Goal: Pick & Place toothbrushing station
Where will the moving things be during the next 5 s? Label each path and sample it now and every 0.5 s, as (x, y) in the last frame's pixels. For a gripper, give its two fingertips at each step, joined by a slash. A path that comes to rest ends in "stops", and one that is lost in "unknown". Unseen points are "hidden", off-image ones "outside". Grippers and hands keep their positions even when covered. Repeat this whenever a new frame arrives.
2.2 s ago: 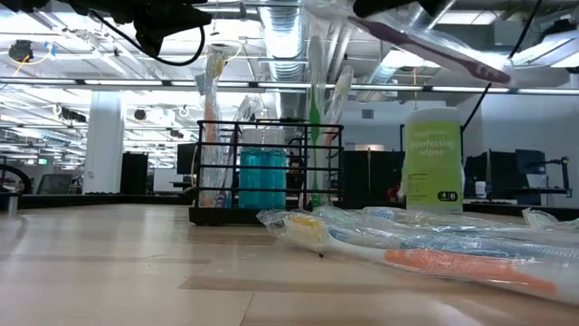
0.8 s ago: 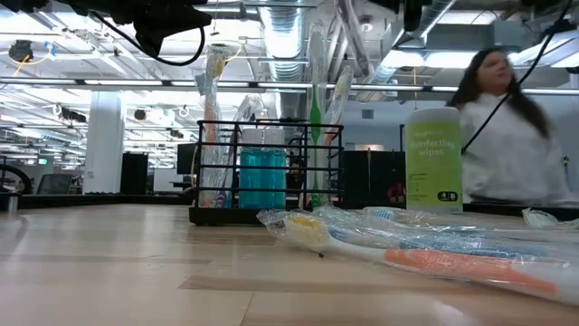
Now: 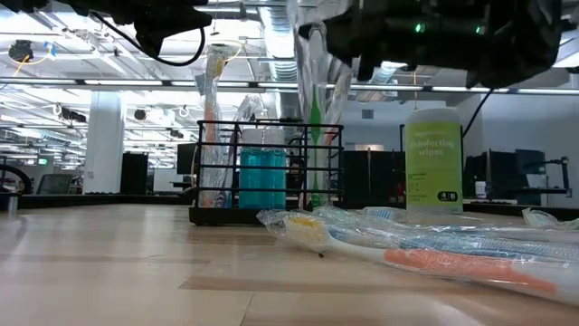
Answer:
wrapped purple toothbrush: (306, 60) (303, 72) (310, 92) (309, 106) (307, 119) (305, 118) (307, 132) (309, 139) stops
wrapped orange toothbrush: (327, 136) (326, 136) (325, 136) (325, 137) (325, 137) (325, 137) (317, 142) (313, 147) stops
robot's right gripper: (299, 31)/(299, 31) (295, 45)/(295, 45) (307, 66)/(307, 66) (306, 69)/(306, 69) (304, 84)/(304, 84) (301, 102)/(301, 102) (301, 110)/(302, 111) (310, 83)/(317, 87) (344, 57)/(350, 61) (418, 76)/(415, 83) (514, 149)/(500, 150)

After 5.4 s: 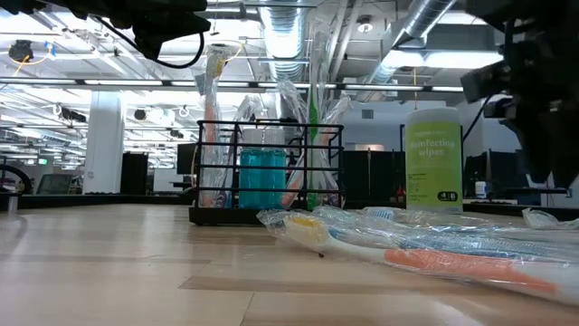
wrapped green toothbrush: (563, 224) (561, 224) (558, 224) (556, 224) (517, 166) (478, 109) (424, 65) (350, 42) (275, 18) (271, 13) (271, 11)
robot's left gripper: (210, 25)/(207, 8) (210, 25)/(207, 8) (210, 25)/(207, 8) (210, 25)/(207, 8) (210, 25)/(207, 8) (210, 25)/(207, 8) (211, 23)/(208, 6) outside outside outside outside
robot's right gripper: (563, 186)/(540, 182) outside/(554, 188) outside/(545, 214) (557, 229)/(537, 222) (545, 223)/(545, 223) (470, 109)/(470, 109) outside outside outside stops

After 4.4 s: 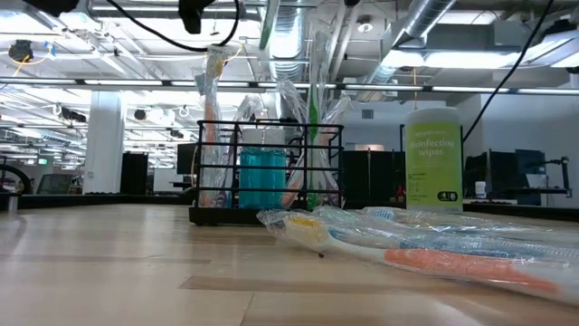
wrapped green toothbrush: (271, 14) (271, 11) (272, 14) (275, 15) (247, 18) (225, 33) (226, 48) (227, 63) (227, 73) (228, 72) (233, 74)
robot's left gripper: outside outside outside outside outside outside (252, 16)/(252, 14) (252, 19)/(252, 17) (247, 35)/(247, 33) (247, 36)/(248, 31) (245, 29)/(247, 17)

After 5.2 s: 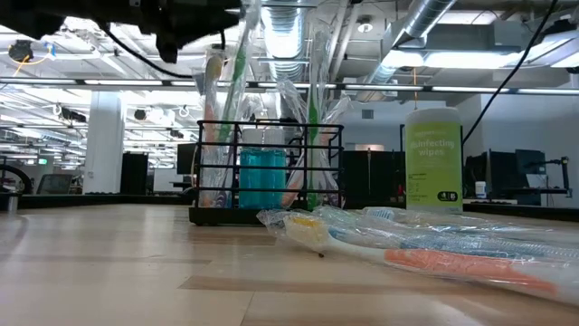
wrapped green toothbrush: (237, 77) (256, 125) (259, 125) (260, 125) (260, 125) (260, 125) (260, 125) (260, 125) (260, 125) (260, 124) (252, 112)
robot's left gripper: (240, 20)/(241, 5) (221, 5)/outside stops
robot's right gripper: outside outside (302, 51)/(305, 57) (315, 80)/(315, 85) (307, 115)/(306, 117) (309, 107)/(308, 108) (308, 111)/(307, 111) (306, 112)/(305, 112) (300, 117)/(299, 117) (293, 116)/(293, 116) (291, 96)/(291, 96)

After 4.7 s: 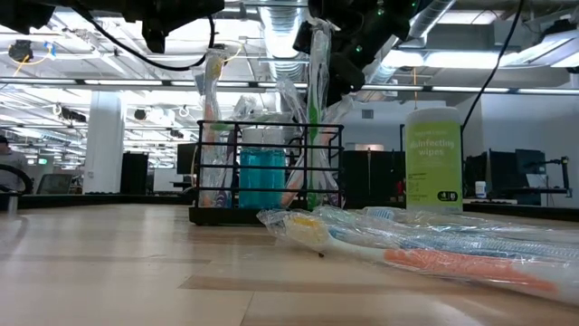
wrapped green toothbrush: (260, 123) (247, 105) (238, 88) (236, 83) (240, 84) (242, 73) (240, 70) (235, 80) (226, 108) (220, 124) (222, 123)
robot's right gripper: (294, 119)/(294, 119) (289, 77)/(289, 77) (279, 40)/(279, 40) (275, 30)/(275, 30) (274, 35)/(274, 35) (271, 19)/(271, 19) (270, 3)/(270, 3) outside (251, 46)/(251, 46) (242, 44)/(241, 44) (248, 44)/(243, 48)

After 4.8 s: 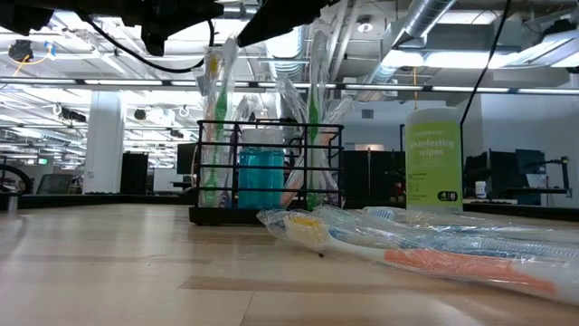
wrapped teal and white toothbrush: (457, 224) (457, 224) (457, 224) (457, 224) (457, 224) (457, 224) (457, 224) (458, 225) (459, 228) (467, 194) (455, 81)
robot's right gripper: (244, 40)/(240, 43) (257, 28)/(252, 34) outside outside/(376, 4) (430, 109)/(421, 113) (435, 179)/(432, 180) (428, 203)/(427, 204) (410, 215)/(411, 216) (406, 228)/(407, 227) (414, 205)/(414, 205) (400, 58)/(400, 58)

